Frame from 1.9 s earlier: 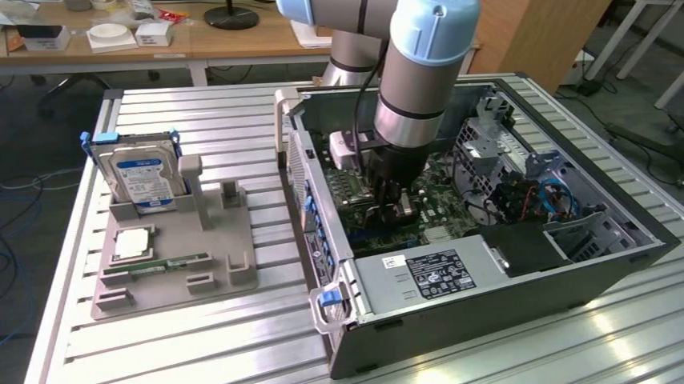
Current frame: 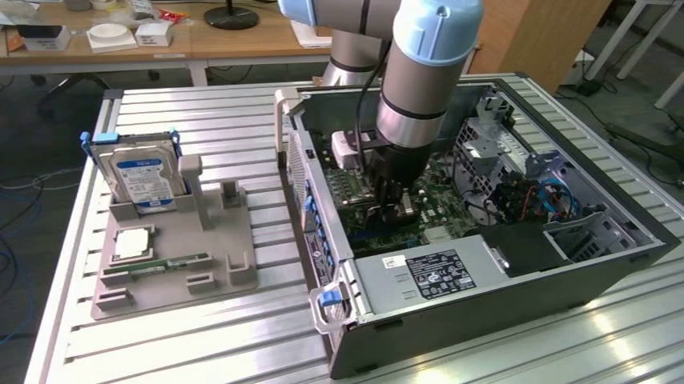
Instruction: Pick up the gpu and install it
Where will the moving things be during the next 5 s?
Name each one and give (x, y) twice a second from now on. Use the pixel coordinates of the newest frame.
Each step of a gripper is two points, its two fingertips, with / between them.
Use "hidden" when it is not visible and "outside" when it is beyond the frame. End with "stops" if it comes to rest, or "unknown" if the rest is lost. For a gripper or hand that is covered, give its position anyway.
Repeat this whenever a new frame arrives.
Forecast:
gripper: (378, 216)/(382, 225) (378, 218)/(381, 226) (377, 218)/(381, 227) (377, 218)/(381, 227) (377, 218)/(381, 227) (377, 218)/(381, 227) (377, 214)/(382, 227) (379, 209)/(384, 221) (381, 203)/(387, 215) (384, 197)/(389, 210) (385, 195)/(390, 208)

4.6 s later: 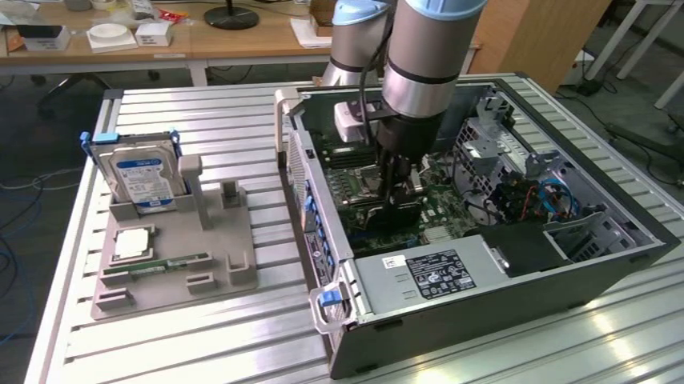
gripper: (384, 196)/(390, 209) (385, 196)/(390, 207) (387, 200)/(388, 202) (387, 201)/(387, 201) (383, 202)/(383, 202) (379, 202)/(379, 202) stops

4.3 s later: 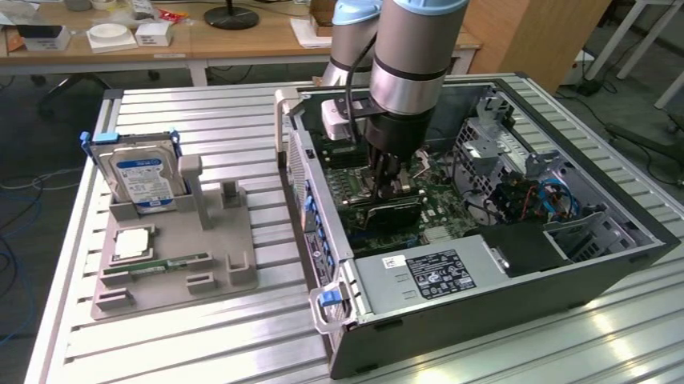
gripper: (378, 202)/(378, 202) (378, 202)/(378, 202) (374, 202)/(375, 202) (371, 203)/(371, 203) (365, 205)/(365, 206) (363, 206)/(363, 206) (360, 206)/(360, 206) (359, 209)/(359, 209) stops

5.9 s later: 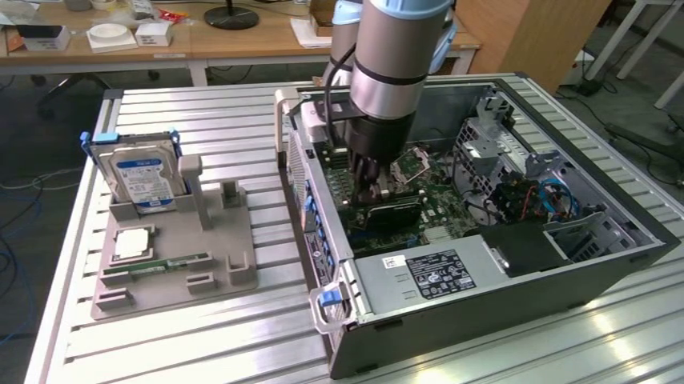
gripper: (359, 206)/(359, 206) (359, 203)/(359, 203) (357, 201)/(357, 201) (354, 200)/(355, 201) (351, 200)/(351, 200) (347, 198)/(347, 199) (341, 196)/(341, 196) (335, 196)/(335, 196) stops

